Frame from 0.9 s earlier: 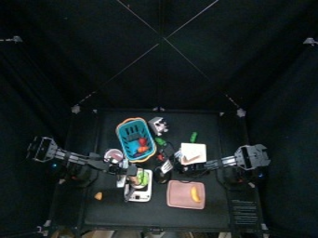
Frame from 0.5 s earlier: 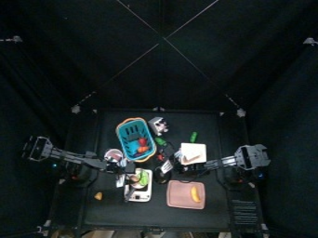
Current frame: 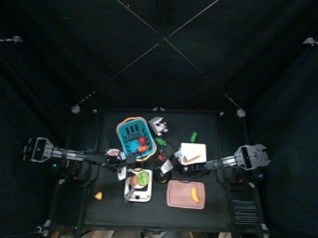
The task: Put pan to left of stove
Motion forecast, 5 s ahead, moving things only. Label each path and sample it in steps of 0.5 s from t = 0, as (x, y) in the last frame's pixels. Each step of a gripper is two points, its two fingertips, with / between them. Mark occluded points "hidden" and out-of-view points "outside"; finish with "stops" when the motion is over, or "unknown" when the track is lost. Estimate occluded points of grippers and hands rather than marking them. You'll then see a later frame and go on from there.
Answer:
small silver pan with grey handle: (138, 182) (138, 182) (138, 182) (137, 182) (135, 182) (132, 183) (122, 185) (114, 188) (113, 189) (116, 188) (119, 188)
green leafy toy vegetable: (143, 178) (143, 178) (143, 178) (142, 178) (140, 179) (137, 179) (128, 182) (120, 186) (119, 187) (122, 186) (126, 186)
brown toy potato: (134, 181) (134, 181) (134, 182) (134, 182) (132, 182) (128, 182) (119, 185) (111, 188) (110, 189) (114, 188) (118, 189)
white toy stove: (138, 185) (138, 185) (138, 185) (138, 185) (138, 185) (138, 185) (138, 185) (138, 185) (138, 185) (141, 185) (145, 184)
robot's left gripper: (136, 166)/(136, 176) (136, 165)/(137, 176) (138, 164)/(138, 174) (139, 166)/(139, 172) (138, 167)/(139, 171) (137, 167)/(137, 171) (126, 171)/(126, 175) (118, 174)/(118, 178) (117, 175)/(117, 179) (120, 174)/(120, 178) (124, 175)/(124, 179)

